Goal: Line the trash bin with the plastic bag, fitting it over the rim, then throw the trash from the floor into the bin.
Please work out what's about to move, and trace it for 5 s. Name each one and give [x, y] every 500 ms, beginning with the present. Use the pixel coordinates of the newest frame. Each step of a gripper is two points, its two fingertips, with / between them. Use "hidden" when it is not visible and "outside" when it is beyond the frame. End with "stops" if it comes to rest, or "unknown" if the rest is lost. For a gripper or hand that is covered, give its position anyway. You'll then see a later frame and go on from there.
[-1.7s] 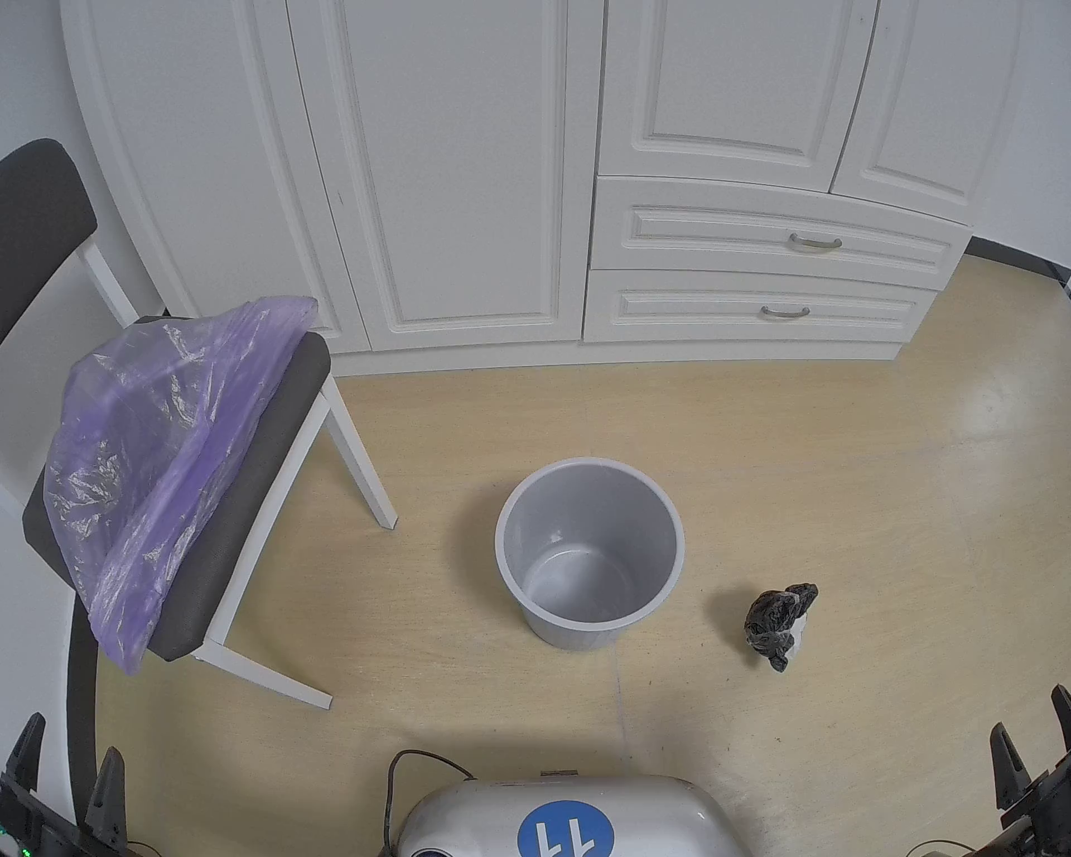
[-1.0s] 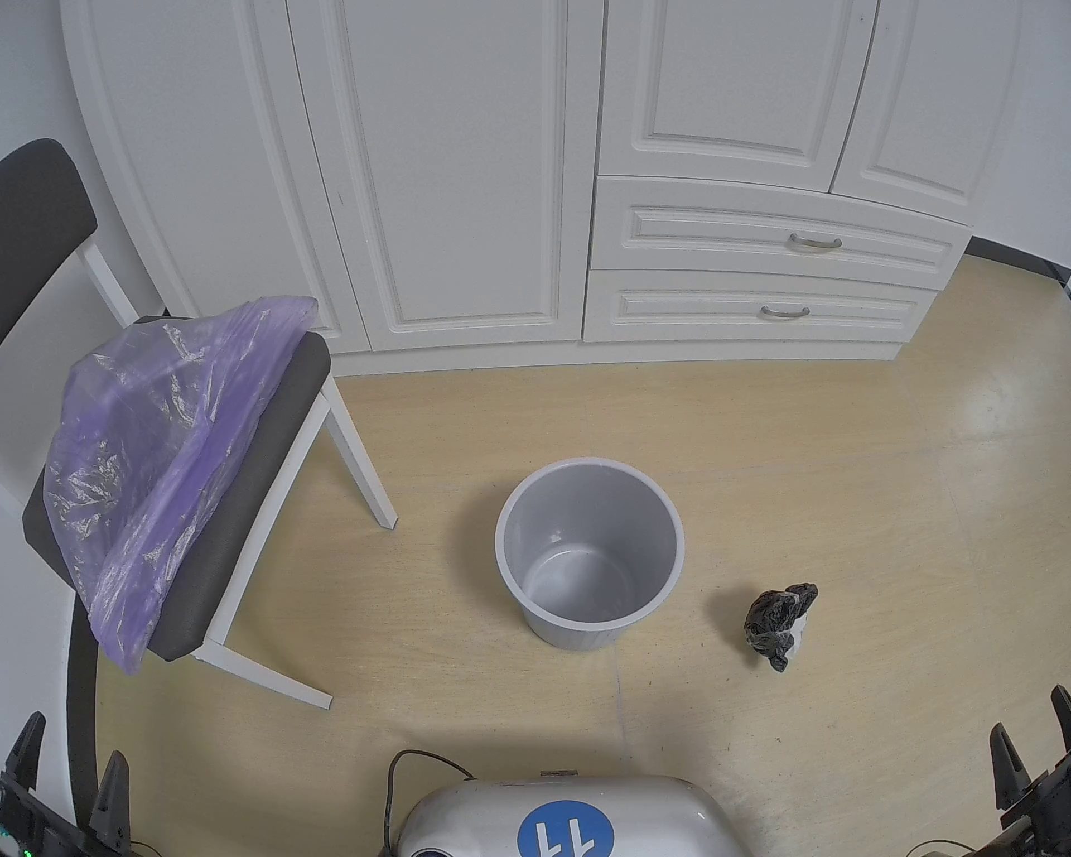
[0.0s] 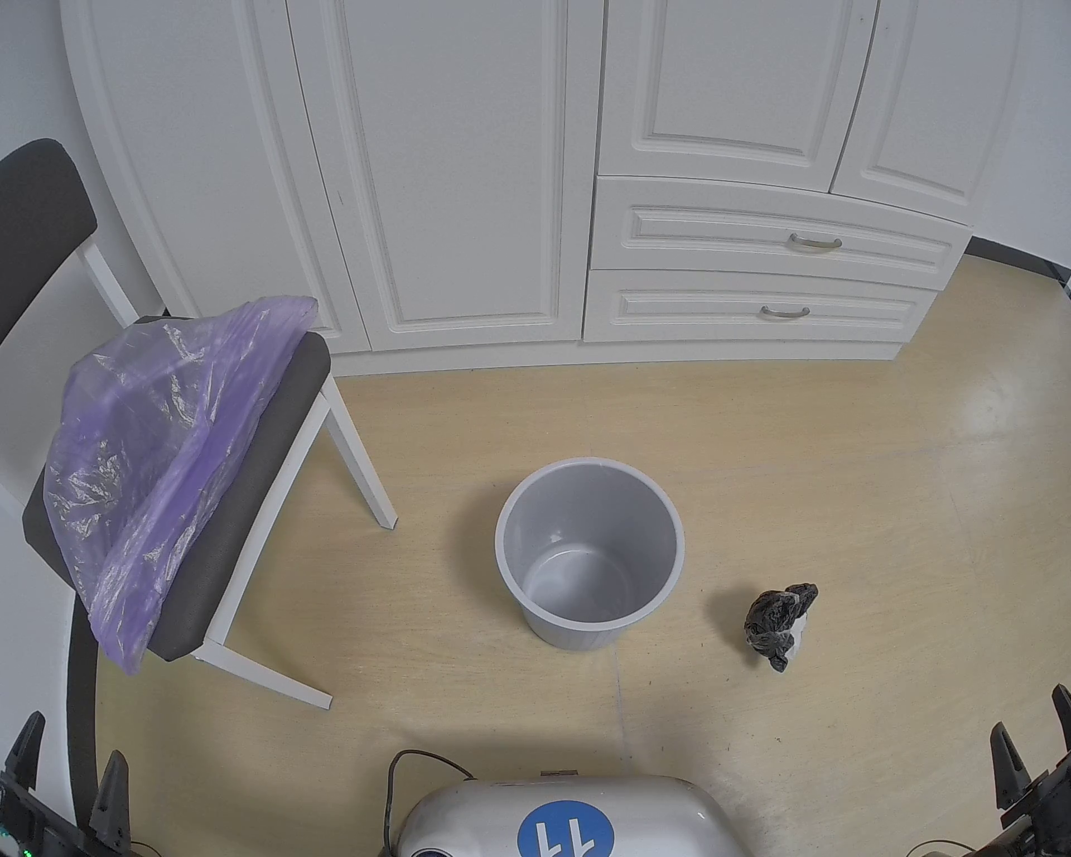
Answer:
robot's left gripper: [45, 721]/[122, 757] [44, 721]/[118, 754] [44, 722]/[118, 754] [44, 720]/[121, 757] [44, 721]/[119, 755] [3, 678]/[74, 721] [0, 660]/[73, 694] outside/[71, 565] [25, 509]/[102, 511] [7, 538]/[80, 539] [32, 563]/[113, 604]
robot's right gripper: [998, 727]/[1056, 691] [998, 728]/[1055, 692] [996, 729]/[1054, 692] [996, 730]/[1054, 692] [996, 730]/[1054, 691] [1022, 704]/outside [1048, 665]/outside [1053, 571]/outside [1017, 480]/[1070, 460] [989, 528]/[1049, 492] [973, 526]/[1031, 507]

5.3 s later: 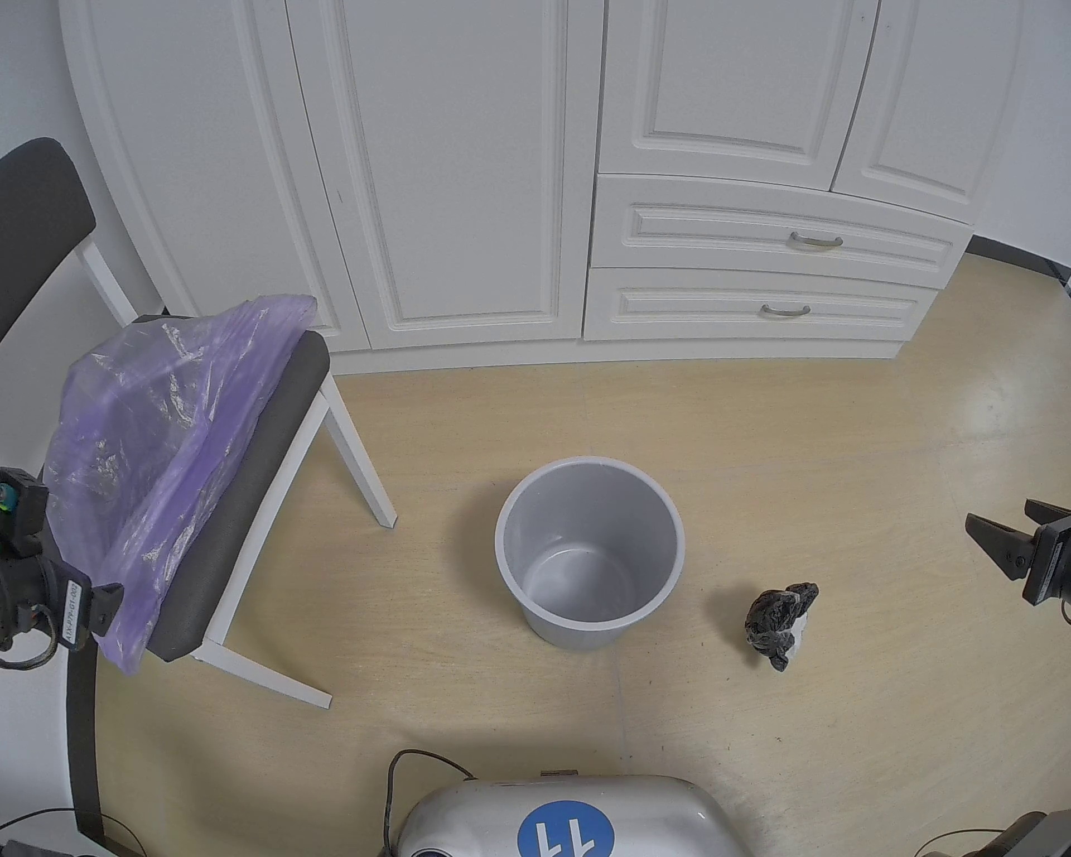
purple plastic bag: [161, 455] [161, 455] [164, 454] [161, 452] [160, 442] [159, 434] [163, 425] [176, 401] [206, 376] [260, 350] [314, 353]
robot's left gripper: [34, 541]/[119, 594] [58, 587]/[139, 651] [59, 576]/[140, 631] [32, 580]/[107, 633] [40, 580]/[99, 617] [55, 589]/[59, 592] [61, 564]/[65, 566] [52, 473]/[56, 475] [111, 387]/[116, 389] [197, 330]/[202, 331] [226, 284]/[233, 285]
robot's right gripper: [971, 520]/[1027, 506] [966, 529]/[1023, 513] [968, 527]/[1024, 512] [970, 524]/[1025, 509] [969, 527]/[1024, 511] [965, 536]/[1020, 517] [973, 530]/[1027, 510] [974, 528]/[1028, 508] [978, 513]/[1031, 497] [993, 485]/[1045, 479] [986, 492]/[1038, 482]

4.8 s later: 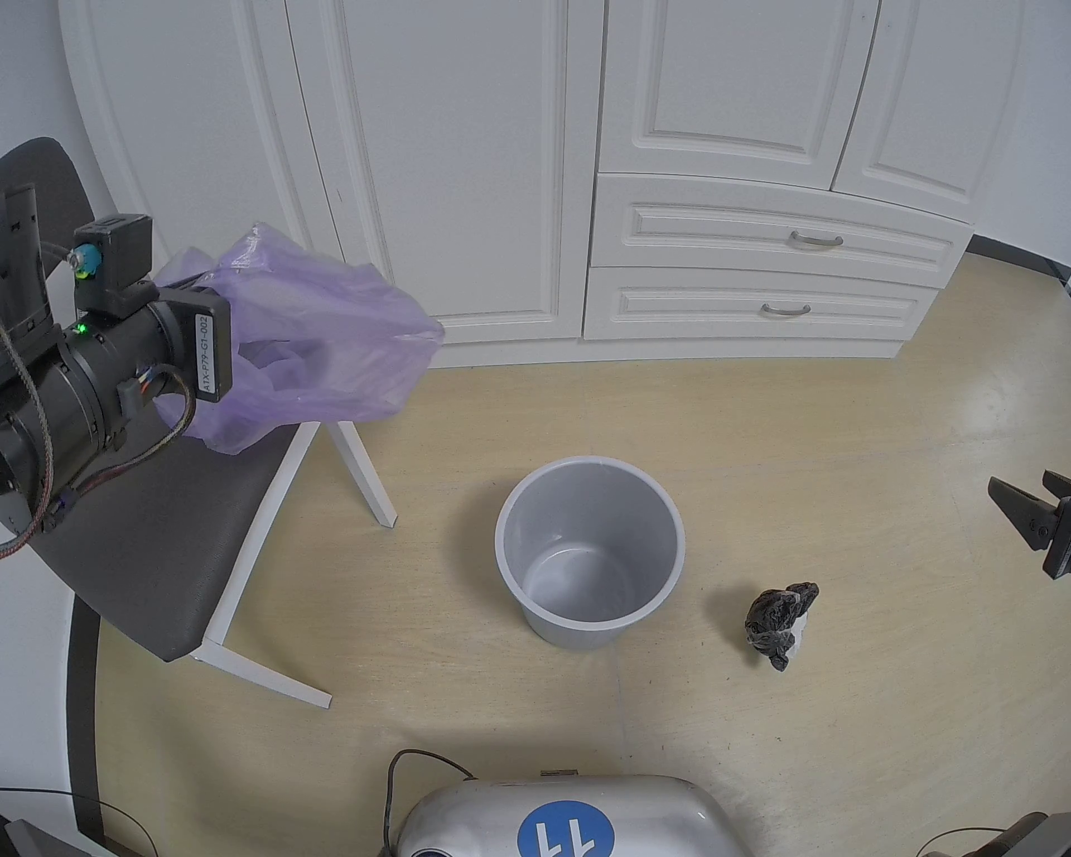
purple plastic bag: [295, 336] [344, 378] [401, 416] [455, 434] [444, 408] [438, 398] [433, 387] [416, 384] [404, 385] [408, 386] [410, 378]
robot's left gripper: [221, 289]/[227, 290] [236, 284]/[243, 285] [268, 262]/[275, 263] [297, 250]/[304, 250] [316, 190]/[324, 190] [331, 176]/[340, 176] [321, 168]/[329, 168] [287, 177]/[295, 176] [285, 175]/[292, 174] [285, 177]/[292, 176] [282, 169]/[289, 168]
robot's right gripper: [993, 484]/[1045, 477] [980, 499]/[1032, 485] [966, 471]/[1016, 453] [921, 500]/[973, 469] [886, 545]/[941, 498] [770, 610]/[846, 546] [688, 586]/[777, 519] [688, 569]/[782, 514] [696, 602]/[789, 558] [717, 574]/[808, 533] [719, 579]/[811, 537]

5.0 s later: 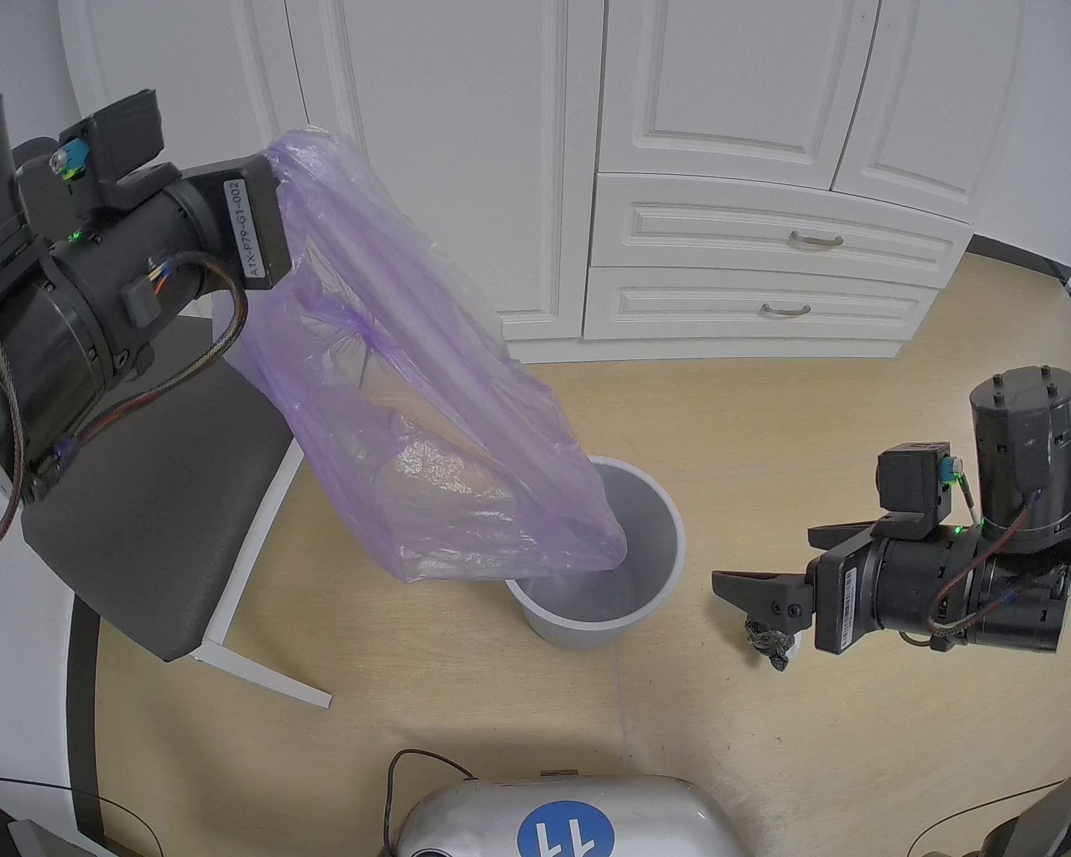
purple plastic bag: [410, 378] [407, 372] [412, 367] [419, 361] [426, 355] [430, 354] [433, 351] [431, 346] [418, 354] [426, 395] [450, 452]
robot's left gripper: [282, 169]/[289, 168] [288, 163]/[296, 162] [295, 172]/[303, 171] [304, 145]/[312, 144] [310, 143]/[318, 142] [310, 141]/[318, 140] [312, 137]/[319, 136] [307, 129]/[314, 128] [310, 134]/[317, 132] [305, 210]/[312, 209] [236, 316]/[242, 316]
robot's right gripper: [719, 579]/[811, 537] [714, 584]/[807, 543] [737, 583]/[827, 545] [692, 589]/[787, 553] [600, 578]/[703, 563] [566, 527]/[666, 531] [561, 482]/[653, 504] [562, 482]/[644, 515] [597, 493]/[601, 496] [610, 470]/[614, 472] [672, 469]/[676, 471]

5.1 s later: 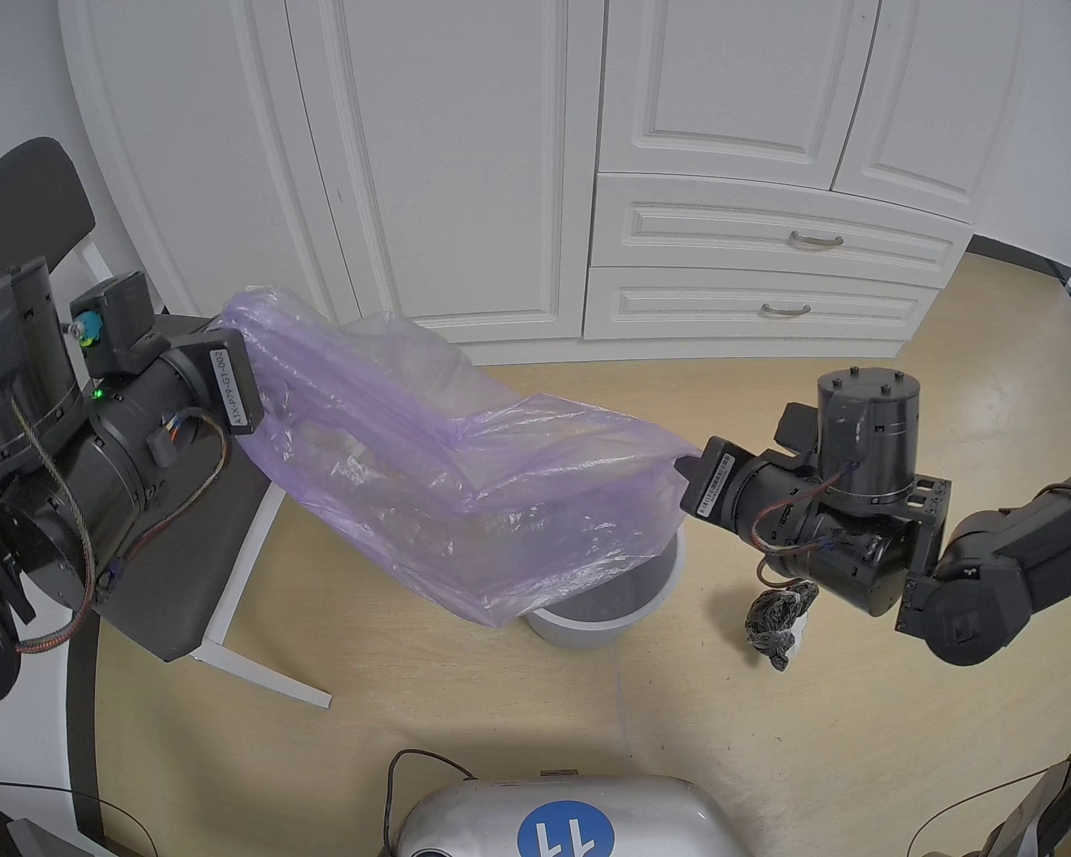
purple plastic bag: [455, 464] [477, 494] [479, 504] [480, 514] [476, 522] [478, 516] [493, 530] [518, 566] [530, 567] [530, 554] [532, 540]
robot's left gripper: [233, 332]/[239, 331] [226, 386]/[232, 385] [213, 412]/[219, 412] [204, 410]/[210, 410] [181, 410]/[186, 410] [175, 411]/[181, 410] [199, 430]/[205, 430] [246, 475]/[252, 476] stops
robot's right gripper: [680, 463]/[684, 465] [726, 462]/[731, 463] [765, 480]/[770, 480] [779, 504]/[783, 503] [800, 527]/[804, 526] [824, 507]/[827, 506] [831, 508]/[835, 506] [836, 564]/[841, 561] [863, 582]/[867, 579] [869, 576]/[873, 573] [876, 567]/[880, 563]

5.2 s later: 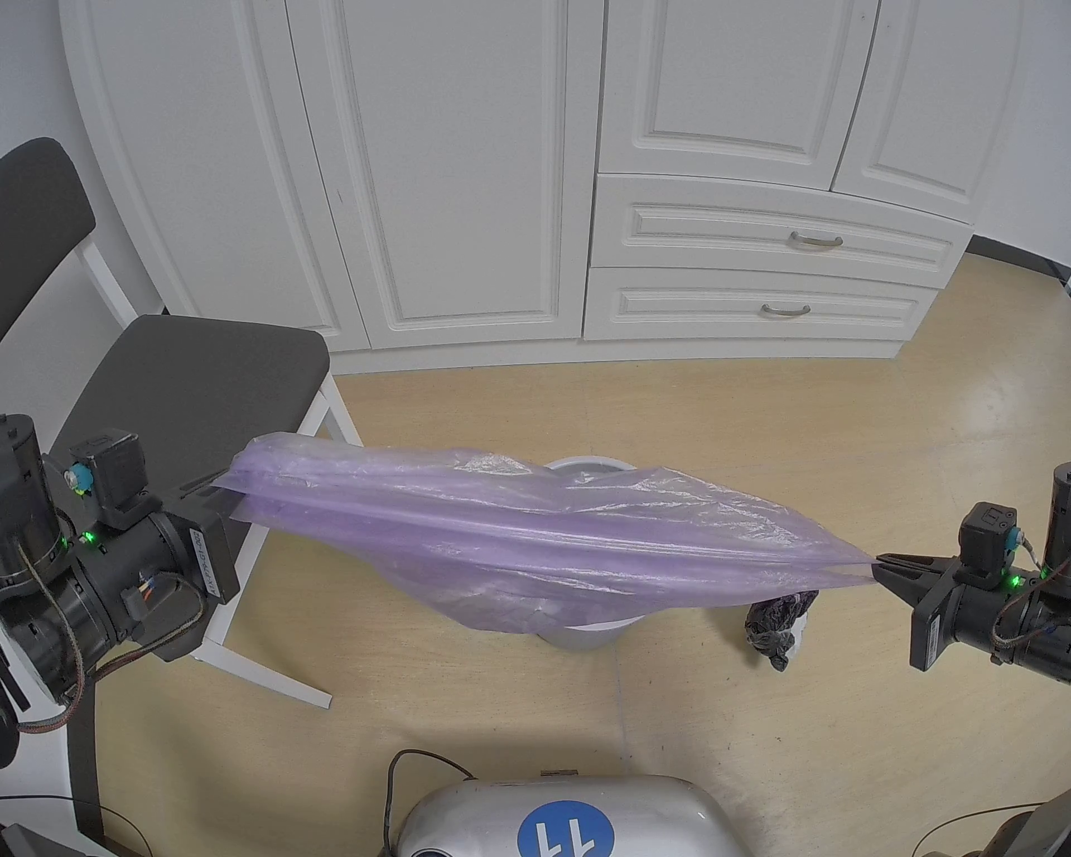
purple plastic bag: [534, 534] [534, 541] [522, 541] [490, 541] [527, 455] [527, 395] [514, 402] [520, 418] [526, 409] stops
robot's left gripper: [243, 481]/[249, 482] [248, 482]/[253, 483] [285, 464]/[291, 466] [373, 394]/[379, 395] [431, 290]/[437, 290] [419, 258]/[426, 257] [415, 236]/[423, 235] [408, 244]/[416, 243] [402, 252]/[410, 251] stops
robot's right gripper: [877, 567]/[881, 563] [879, 558]/[883, 555] [866, 527]/[870, 525] [808, 510]/[812, 509] [742, 590]/[783, 572] [655, 658]/[737, 613] [595, 631]/[679, 602] [613, 621]/[697, 596] [634, 587]/[719, 565] [642, 580]/[728, 555] [646, 568]/[732, 544]

